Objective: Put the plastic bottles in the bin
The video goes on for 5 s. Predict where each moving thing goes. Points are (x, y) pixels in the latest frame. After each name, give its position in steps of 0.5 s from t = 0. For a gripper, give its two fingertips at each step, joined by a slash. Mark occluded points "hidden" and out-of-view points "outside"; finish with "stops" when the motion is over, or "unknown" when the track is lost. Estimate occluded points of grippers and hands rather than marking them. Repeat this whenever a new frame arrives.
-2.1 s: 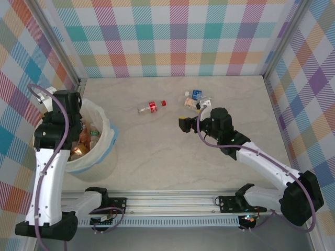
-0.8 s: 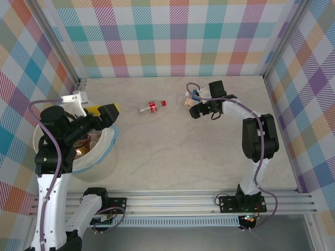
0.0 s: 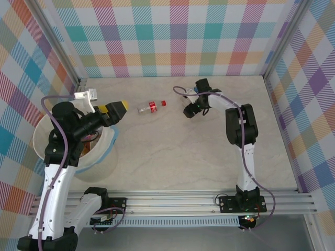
clear bottle with peach label: (188, 101) (189, 101) (187, 106) (183, 111) (175, 116) (171, 117) (161, 115) (146, 112) hidden hidden (89, 131)
robot's left gripper: (115, 105)/(127, 103) (121, 107)/(133, 105) (129, 108)/(141, 104) (151, 109)/(162, 104) (161, 104)/(172, 101) (164, 106)/(170, 103) (159, 104)/(166, 102) (129, 99)/(139, 98) (64, 102)/(77, 95) (49, 110)/(64, 105) (73, 106)/(98, 103)
robot's right gripper: (187, 113)/(195, 106) (187, 115)/(194, 109) (185, 118)/(192, 113) (180, 127)/(188, 120) (173, 134)/(178, 127) (169, 133)/(174, 126) (169, 133)/(178, 121) (187, 113)/(205, 109) stops

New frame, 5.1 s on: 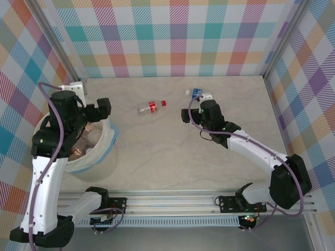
clear bottle with blue label: (199, 95) (199, 95) (198, 95) (197, 94) (195, 99) (185, 101) (171, 111) (167, 114) (153, 113) (131, 112) (103, 110)
robot's left gripper: (81, 104)/(105, 101) (106, 102)/(124, 103) (121, 104)/(134, 103) (120, 104)/(133, 104) (122, 107)/(135, 105) (136, 106)/(148, 103) (153, 102)/(162, 98) (161, 99)/(162, 98) (156, 100)/(159, 99) (130, 98)/(135, 98) (81, 94)/(88, 93)
robot's right gripper: (186, 110)/(205, 108) (193, 101)/(209, 98) (197, 93)/(209, 85) (197, 104)/(205, 98) (196, 108)/(203, 103) (182, 112)/(190, 105) (167, 125)/(172, 116) (165, 126)/(170, 118) (165, 123)/(175, 109) (178, 105)/(197, 98) (180, 107)/(199, 102)

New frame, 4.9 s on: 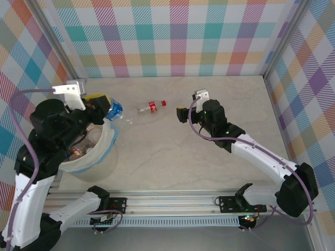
clear bottle with blue label: (115, 111) hidden hidden hidden hidden (76, 121) hidden hidden (73, 119) stops
robot's left gripper: (101, 95)/(107, 95) (57, 105)/(64, 103) (63, 107)/(91, 105) (70, 102)/(97, 98) (83, 98)/(105, 90) (87, 105)/(107, 98) (86, 101)/(107, 94) (88, 110)/(109, 102) (122, 93)/(141, 90) (150, 97)/(167, 96) (144, 68)/(162, 65)
robot's right gripper: (180, 107)/(199, 102) (179, 105)/(198, 100) (178, 107)/(196, 101) (178, 106)/(197, 101) (179, 107)/(198, 102) (181, 108)/(200, 103) (180, 110)/(199, 105) (181, 110)/(200, 105) (186, 114)/(205, 109) (194, 116)/(213, 115) (203, 121)/(223, 121)

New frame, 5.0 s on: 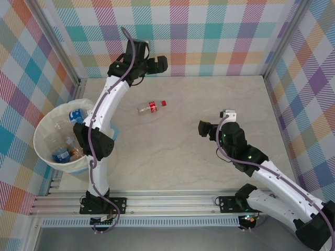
clear bottle with peach label: hidden (86, 132) (85, 132) (85, 132) (85, 132) (83, 132) (83, 132) (83, 132) (79, 135) (73, 139) (70, 140)
clear bottle with blue label: (73, 119) (73, 119) (72, 119) (72, 119) (70, 119) (69, 119) (69, 120) (69, 120) (65, 122) (58, 125) (54, 127)
clear bottle with red label and cap: (151, 107) (151, 107) (151, 107) hidden (146, 104) stops
bin with white liner: (76, 139) (75, 139) (74, 139) (74, 139) (73, 139) (72, 139) (71, 139) (71, 139) (68, 140) (60, 144) (57, 145)
robot's left gripper: (144, 68)/(162, 65) (148, 86)/(165, 85) (157, 104)/(175, 106) (162, 112)/(178, 114) (139, 109)/(155, 107) (134, 93)/(150, 89) (135, 87)/(151, 83) (147, 107)/(164, 106) (122, 113)/(136, 109) (100, 126)/(114, 118) (134, 107)/(151, 103)
robot's right gripper: (203, 121)/(223, 121) (209, 123)/(229, 125) (208, 124)/(228, 125) (211, 124)/(231, 126) (213, 126)/(232, 128) (212, 126)/(232, 128) (215, 127)/(234, 129) (212, 127)/(232, 128) (205, 126)/(225, 127) (200, 125)/(220, 125) (200, 126)/(219, 125)

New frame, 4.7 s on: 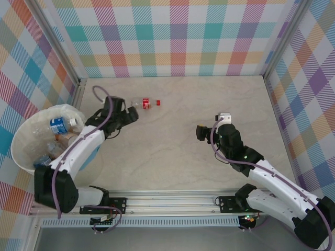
clear bottle with red label and cap: (145, 104) (147, 106) (148, 108) (155, 126) (161, 135) (146, 128) (108, 110) (75, 109) (48, 134) (33, 149) (33, 149)
robot's left gripper: (116, 121)/(133, 114) (135, 97)/(152, 93) (136, 98)/(152, 94) (142, 112)/(158, 109) (157, 127)/(171, 138) (157, 133)/(165, 141) (135, 97)/(148, 101) (51, 115)/(66, 108) (29, 147)/(43, 130) (39, 133)/(56, 112) (124, 104)/(144, 106)
robot's right gripper: (200, 125)/(220, 125) (201, 125)/(221, 125) (205, 125)/(225, 125) (205, 126)/(225, 126) (205, 128)/(224, 128) (203, 129)/(223, 129) (195, 124)/(214, 121) (186, 117)/(205, 113) (180, 114)/(198, 109) (184, 114)/(202, 109) (219, 115)/(239, 117)

